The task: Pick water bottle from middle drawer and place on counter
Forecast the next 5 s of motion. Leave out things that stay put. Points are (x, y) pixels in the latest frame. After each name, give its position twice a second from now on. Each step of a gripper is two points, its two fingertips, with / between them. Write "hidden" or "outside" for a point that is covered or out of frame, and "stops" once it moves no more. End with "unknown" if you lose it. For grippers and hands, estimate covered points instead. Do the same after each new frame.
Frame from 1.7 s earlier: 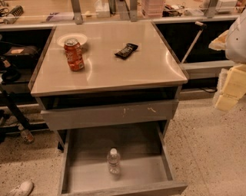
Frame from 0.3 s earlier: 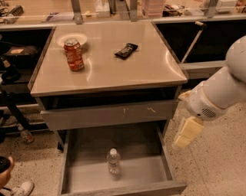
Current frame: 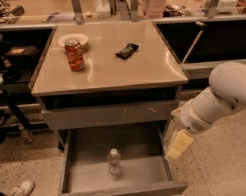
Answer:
robot gripper with yellow fingers: (168, 159)/(171, 113) (163, 164)/(169, 119) (150, 167)/(159, 126) (140, 170)/(150, 132) (133, 170)/(144, 134) (125, 169)/(136, 136) (119, 168)/(131, 137) (116, 170)/(128, 139) (115, 174)/(127, 142) (112, 176)/(124, 142) (107, 173)/(118, 139)

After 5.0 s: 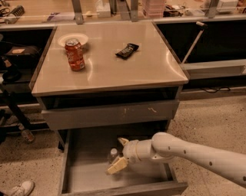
clear plastic water bottle: (114, 162) (114, 162) (114, 162) (114, 162) (115, 163) (114, 159) (114, 156) (114, 151) (113, 146) (113, 140) (114, 131)
robot gripper with yellow fingers: (107, 173)/(118, 139) (105, 169)/(115, 140) (104, 165)/(112, 142) (104, 162)/(110, 146) (105, 158)/(108, 149) (104, 154)/(107, 145) (103, 151)/(107, 141) (102, 146)/(107, 136) (100, 141)/(105, 130) (98, 134)/(105, 123) (98, 124)/(105, 113)

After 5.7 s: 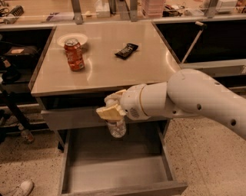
clear plastic water bottle: (115, 119) (117, 109) (119, 100) (122, 89) (126, 78) (129, 70) (132, 60) (134, 49) (133, 42) (135, 34) (135, 33)
robot gripper with yellow fingers: (97, 111)/(105, 100) (99, 101)/(107, 90) (100, 90)/(110, 79) (103, 78)/(113, 68) (109, 64)/(118, 55) (113, 55)/(122, 47) (117, 44)/(125, 36) (119, 33)/(127, 26) (118, 24)/(126, 18) (120, 17)/(129, 10) (121, 16)/(130, 9)

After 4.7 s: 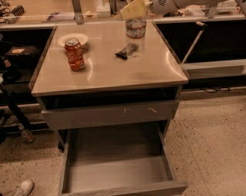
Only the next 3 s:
clear plastic water bottle: (136, 31) (135, 34) (134, 39) (133, 43) (132, 45) (132, 47) (132, 47)
robot gripper with yellow fingers: (121, 15)/(130, 8) (121, 17)/(129, 10) (121, 23)/(129, 16) (120, 27)/(128, 21) (120, 29)/(127, 23) (119, 31)/(127, 25) (119, 32)/(127, 26)

